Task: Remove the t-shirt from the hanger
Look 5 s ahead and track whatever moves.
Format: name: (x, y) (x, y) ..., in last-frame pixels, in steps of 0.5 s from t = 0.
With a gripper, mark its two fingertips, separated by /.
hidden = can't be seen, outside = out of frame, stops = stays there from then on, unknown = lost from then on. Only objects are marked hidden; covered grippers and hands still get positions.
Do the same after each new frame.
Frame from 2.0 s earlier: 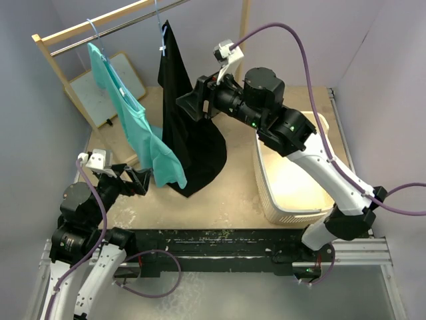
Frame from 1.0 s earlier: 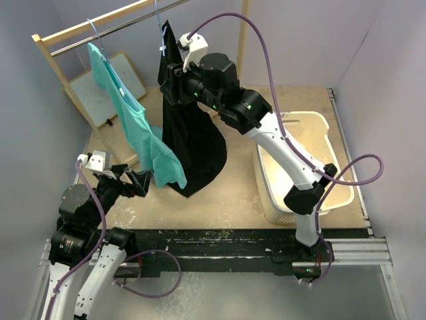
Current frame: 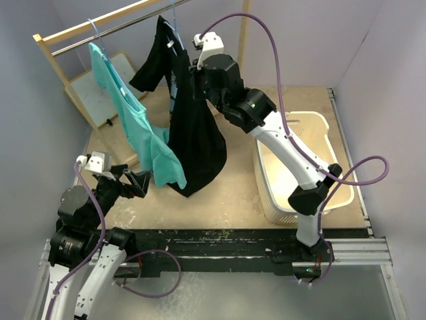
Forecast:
black printed t-shirt: (186, 115) (208, 102) (216, 103) (250, 165) (240, 200) (236, 199) (232, 194) (223, 187) (217, 187) (212, 179) (208, 183)
light blue wire hanger: (181, 52) (206, 45) (214, 53) (239, 130) (227, 171) (222, 172) (214, 165) (211, 159) (206, 159) (201, 149) (193, 157)
robot's left gripper: (128, 163)/(150, 168) (123, 154)/(147, 171) (130, 143)/(151, 170) (160, 119)/(172, 141) (168, 118)/(174, 155) (182, 133)/(182, 159) (190, 153)/(189, 154) (186, 149)/(186, 149) (179, 149)/(179, 149) (174, 144)/(174, 144) (166, 151)/(166, 151)
robot's right gripper: (194, 79)/(194, 79) (222, 57)/(222, 57) (231, 69)/(231, 69) (281, 154)/(281, 154) (270, 183)/(270, 183) (269, 183)/(269, 183) (259, 173)/(259, 173) (267, 179)/(274, 164) (277, 174)/(277, 174) (286, 173)/(286, 173) (304, 162)/(304, 162)

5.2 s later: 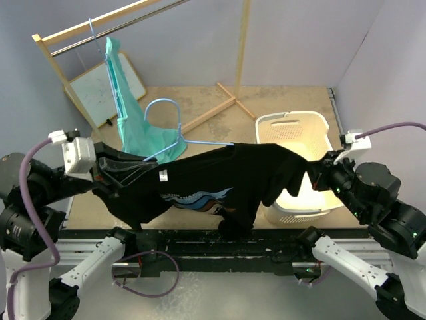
black printed t-shirt: (206, 185) (188, 196) (187, 201) (195, 195) (199, 191) (202, 195) (198, 202) (198, 212) (198, 217) stops
light blue wire hanger: (189, 161) (185, 171) (185, 178) (179, 173) (175, 168) (162, 147) (160, 135) (182, 135) (199, 156) (202, 168) (203, 166)
robot's left gripper: (156, 157)/(156, 157) (155, 168)/(155, 168) (156, 175)/(156, 175) (154, 174)/(154, 174) (148, 174)/(148, 174) (142, 170)/(142, 170) (138, 165)/(138, 165) (162, 145)/(162, 145) (178, 176)/(178, 176) (176, 184)/(176, 184) (178, 180)/(178, 180)
robot's right gripper: (304, 160)/(304, 160) (277, 181)/(289, 163) (258, 183)/(266, 162) (278, 149)/(278, 149) (303, 143)/(303, 143) (290, 148)/(290, 148) (274, 153)/(274, 153) (252, 171)/(256, 162) (270, 168)/(275, 150) (223, 134)/(228, 119) (227, 158)/(229, 145)

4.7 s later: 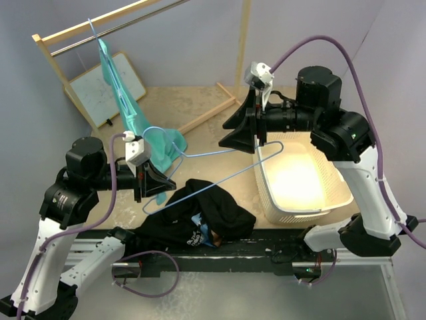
light blue wire hanger: (202, 168) (203, 165) (208, 161) (244, 127) (226, 62) (210, 39) (195, 43) (192, 43) stops
robot's left gripper: (177, 183)/(177, 183) (178, 179)/(178, 179) (177, 172)/(177, 172) (145, 149)/(162, 172) (122, 172)/(142, 184) (123, 177)/(141, 186) stops
robot's right gripper: (219, 141)/(223, 126) (229, 161)/(231, 150) (230, 160)/(230, 160) (267, 133)/(267, 133) (242, 71)/(242, 71) (219, 47)/(219, 47) (205, 45)/(205, 45) (199, 71)/(216, 63) (194, 187)/(207, 172) (196, 219)/(209, 204) (175, 241)/(186, 222)

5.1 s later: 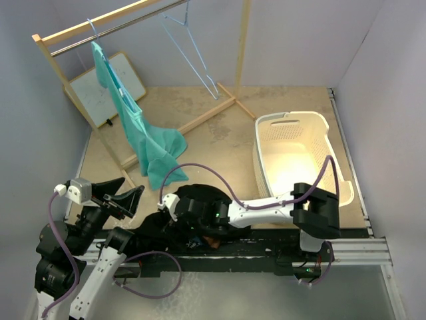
black printed t-shirt: (194, 220) (196, 219) (234, 173) (278, 106) (319, 106) (283, 160) (285, 170) stops
teal t-shirt: (142, 128) (142, 128) (142, 128) (142, 128) (142, 128) (142, 128) (142, 128) (142, 128) (142, 127) (139, 120) (165, 136)
light blue wire hanger: (115, 79) (115, 79) (115, 79) (115, 79) (115, 79) (115, 79) (115, 79) (115, 79) (114, 79) (114, 74) (143, 94)
robot's right gripper: (173, 243)/(184, 224) (189, 225)/(189, 225) (237, 153)/(237, 153) (299, 74)/(299, 74) (334, 76)/(334, 76) (287, 124)/(307, 125) (191, 125)/(211, 111) (141, 103)/(156, 90) (127, 110)/(136, 102) (138, 99)/(138, 99) (162, 77)/(162, 77)

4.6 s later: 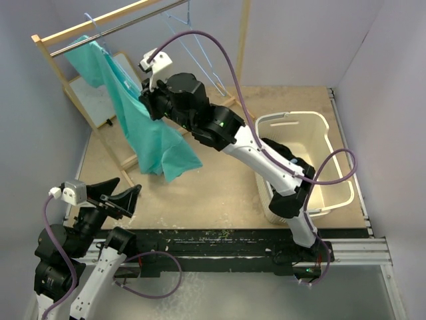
teal t-shirt: (138, 117) (171, 140) (208, 175) (213, 203) (209, 212) (205, 209) (196, 204) (189, 208) (185, 207) (183, 205) (178, 207)
light blue wire hanger: (116, 71) (150, 100) (184, 144) (186, 176) (182, 186) (176, 185) (164, 185) (162, 189) (160, 190) (157, 189) (153, 183)
robot's left gripper: (118, 176)/(138, 183) (120, 176)/(142, 185) (118, 151)/(142, 173) (169, 149)/(177, 179) (178, 165)/(179, 186) (177, 175)/(177, 175) (164, 175)/(164, 175) (162, 181)/(162, 181) (159, 183)/(159, 183) (154, 180)/(154, 180) (144, 175)/(144, 175)
robot's right gripper: (142, 95)/(142, 95) (170, 83)/(170, 83) (217, 157)/(217, 157) (235, 187)/(235, 187) (224, 188)/(224, 188) (231, 192)/(234, 177) (260, 201)/(266, 181) (254, 190)/(264, 171) (248, 200)/(255, 178) (261, 170)/(261, 170) (251, 177)/(251, 177)

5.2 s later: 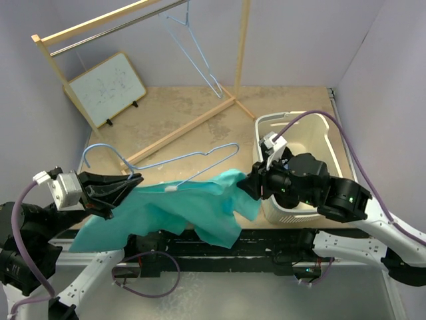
teal t-shirt: (170, 210) (174, 213) (177, 215) (181, 209) (183, 206) stops
light blue wire hanger: (150, 178) (184, 167) (188, 180) (211, 164) (209, 121) (170, 62) (163, 57) (159, 59) (155, 60) (148, 60) (153, 60)
robot's left gripper: (141, 173)/(141, 173) (179, 159)/(179, 159) (182, 173)/(182, 173) (177, 151)/(182, 169) (142, 157)/(157, 167) (118, 172)/(135, 176) stops
robot's right gripper: (238, 181)/(244, 176) (250, 177)/(256, 164) (220, 181)/(226, 168) (233, 173)/(233, 173) (250, 153)/(250, 153) (183, 74)/(183, 74) (179, 68)/(179, 68) (171, 73)/(172, 72) (192, 128)/(205, 117) (187, 220)/(198, 208) (180, 212)/(193, 203)

